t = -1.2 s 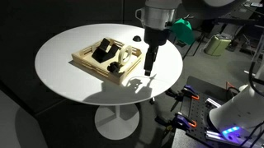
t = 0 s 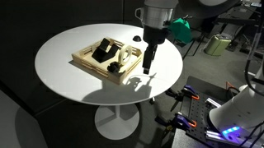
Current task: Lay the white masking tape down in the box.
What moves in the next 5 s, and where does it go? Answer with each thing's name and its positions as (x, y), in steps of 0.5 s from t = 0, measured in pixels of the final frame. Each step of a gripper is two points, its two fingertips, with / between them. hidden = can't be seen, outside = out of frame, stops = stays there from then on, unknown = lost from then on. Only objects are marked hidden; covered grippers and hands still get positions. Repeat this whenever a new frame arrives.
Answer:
white masking tape roll: (125, 55) (125, 55) (125, 55) (125, 55) (122, 54) (119, 56) stops
gripper: (151, 61)/(147, 73) (145, 61)/(141, 69) (135, 58)/(134, 59) (129, 58)/(129, 59) (119, 49)/(119, 49) (119, 52)/(119, 52) (121, 59)/(121, 59) (121, 49)/(120, 49) (139, 43)/(139, 43) (156, 42)/(156, 42) (159, 43)/(159, 43)

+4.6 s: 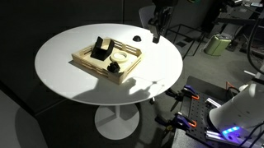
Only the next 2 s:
gripper: (156, 43)/(156, 43) (160, 42)/(160, 43) (165, 40)/(160, 44) (168, 36)/(158, 43) (168, 36)/(158, 43)

